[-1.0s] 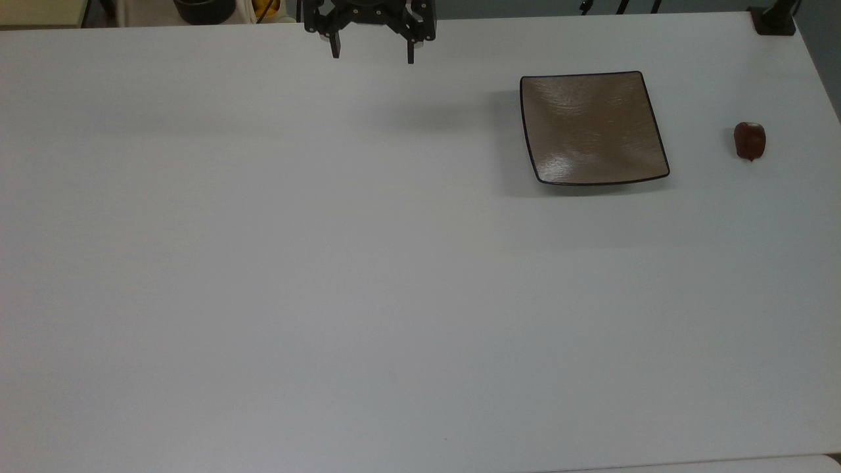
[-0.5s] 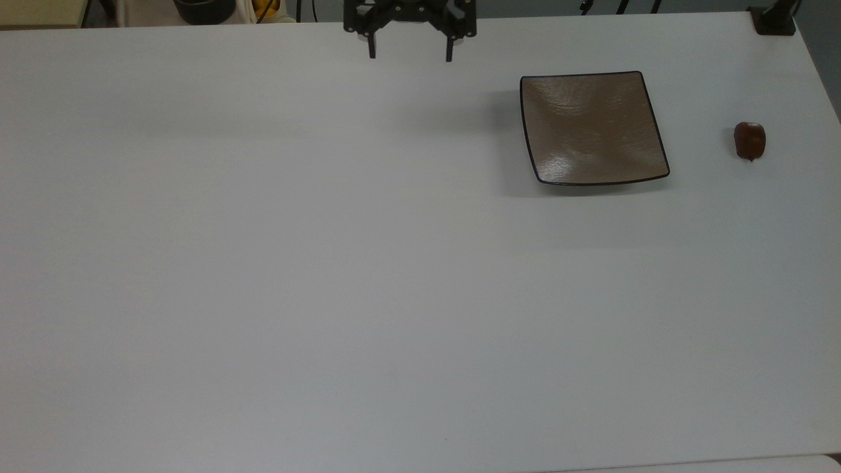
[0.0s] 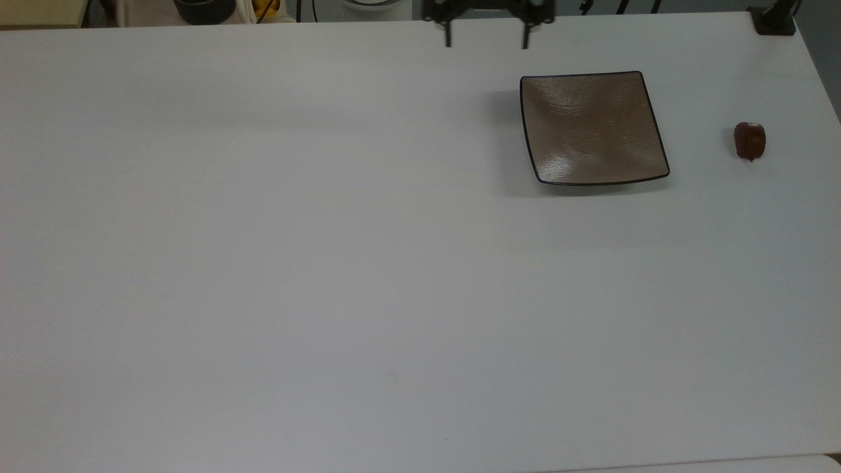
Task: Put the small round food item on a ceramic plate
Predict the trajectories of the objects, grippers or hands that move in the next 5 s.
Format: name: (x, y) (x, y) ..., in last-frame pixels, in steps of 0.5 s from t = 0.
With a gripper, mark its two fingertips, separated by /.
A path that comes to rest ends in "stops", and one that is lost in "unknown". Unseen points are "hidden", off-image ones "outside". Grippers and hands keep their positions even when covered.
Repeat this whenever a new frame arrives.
small reddish-brown food item: (749, 141) (749, 141) (749, 141) (749, 141) (749, 141) (749, 141) (753, 138) (763, 123) (687, 116) (601, 109) (577, 110)
gripper: (458, 42)/(526, 44) (566, 71)/(634, 68) (660, 92)/(727, 84) (716, 117)/(781, 104) (730, 129)/(788, 117) (720, 151)/(762, 144) (746, 149)/(755, 147) (755, 128)/(762, 127) (678, 120)/(684, 120) (589, 114)/(599, 115) (562, 118)/(607, 121)

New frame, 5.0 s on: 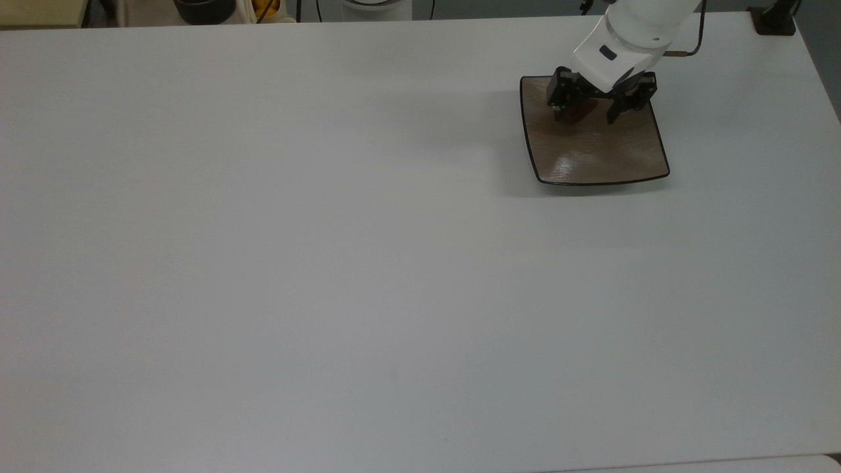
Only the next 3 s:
small reddish-brown food item: (577, 110) (593, 106) stops
gripper: (562, 118)/(608, 121) (563, 110)/(619, 114) (526, 60)/(580, 61) (399, 53)/(460, 58) (323, 72)/(386, 78) stops

